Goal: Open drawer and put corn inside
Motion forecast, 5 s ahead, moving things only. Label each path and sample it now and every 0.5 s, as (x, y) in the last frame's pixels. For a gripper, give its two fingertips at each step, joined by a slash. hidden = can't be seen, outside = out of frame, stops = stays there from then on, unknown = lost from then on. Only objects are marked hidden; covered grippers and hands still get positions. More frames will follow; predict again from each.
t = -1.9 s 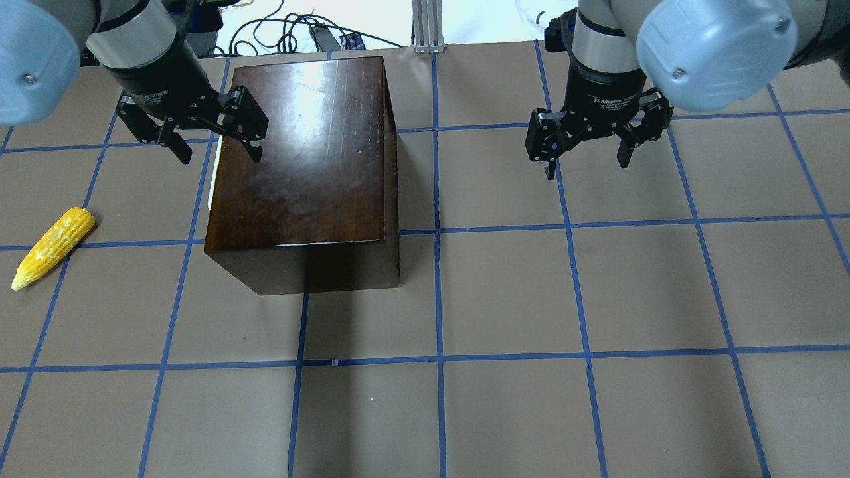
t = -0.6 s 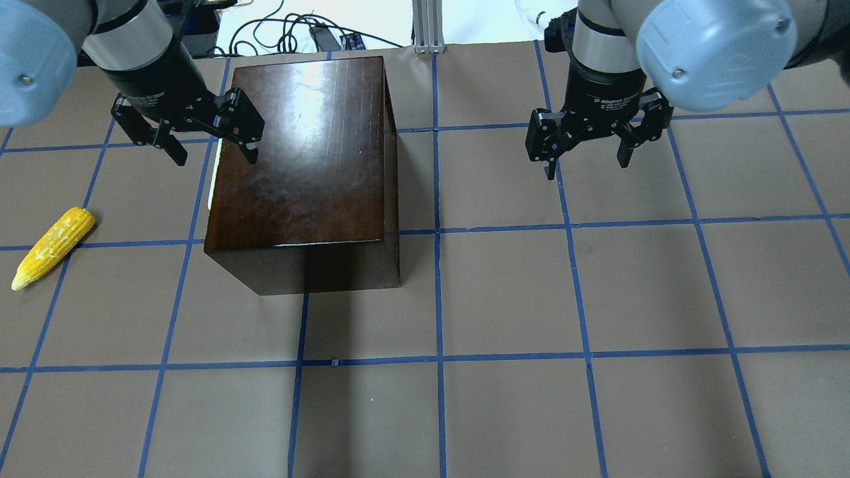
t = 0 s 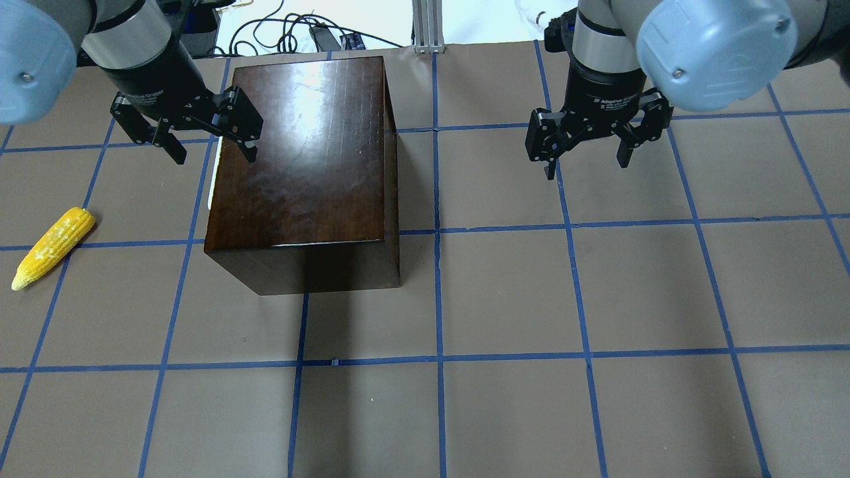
robot's left gripper: (187, 159)/(252, 156) (185, 157)/(249, 153) (155, 145)/(218, 137) (137, 137)/(195, 121) (124, 134)/(177, 121) (120, 140)/(168, 133) (138, 155)/(182, 148) (168, 166)/(207, 155) (180, 177)/(217, 167) (189, 186)/(224, 176) (193, 192)/(228, 183)

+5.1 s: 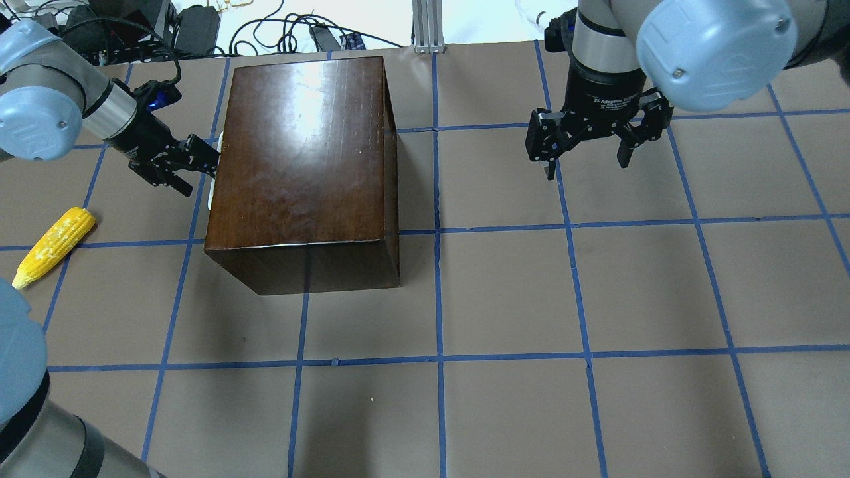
wooden drawer with white handle: (223, 170) (221, 170) (217, 171) (207, 174) (199, 176) (192, 177) (185, 178) (179, 178) (176, 178) stops
robot's left gripper: (193, 192)/(228, 183) (189, 188)/(224, 180) (180, 186)/(215, 179) (165, 187)/(200, 179) (150, 190)/(185, 181) (136, 191)/(170, 183) (127, 192)/(163, 184) (118, 192)/(154, 184) (113, 188)/(149, 180) (104, 187)/(142, 181) (96, 181)/(135, 175)

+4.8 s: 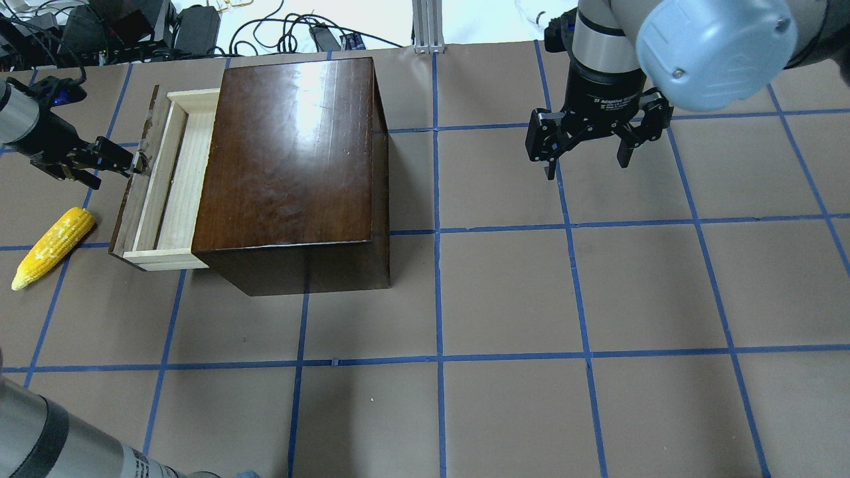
yellow corn cob: (54, 247) (54, 247) (54, 247) (54, 247) (54, 247) (54, 247) (55, 247) (53, 244) (43, 221) (43, 180) (45, 139)
robot's left gripper: (101, 185)/(139, 179) (70, 171)/(113, 167) (27, 179)/(69, 182) (13, 199)/(43, 216) (21, 227)/(44, 247) (32, 237)/(54, 257) (40, 242)/(60, 260) (46, 245)/(56, 253) (32, 222)/(45, 229) (25, 182)/(35, 186) (38, 142)/(51, 145)

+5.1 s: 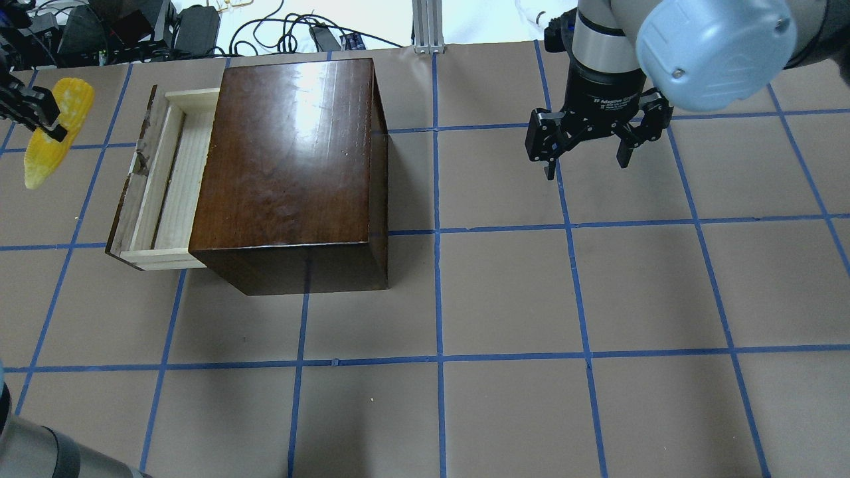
yellow corn cob: (58, 130) (126, 118) (162, 130) (177, 144) (191, 156) (190, 164) (180, 165) stops
robot's left gripper: (52, 134)/(65, 136) (122, 122)/(135, 122) (159, 138)/(171, 136) (176, 156)/(188, 154) (187, 162)/(198, 161) (178, 164)/(208, 159) (163, 154)/(205, 147) (135, 127)/(183, 123) (137, 101)/(194, 100) (182, 108)/(244, 105) (205, 139)/(267, 137)

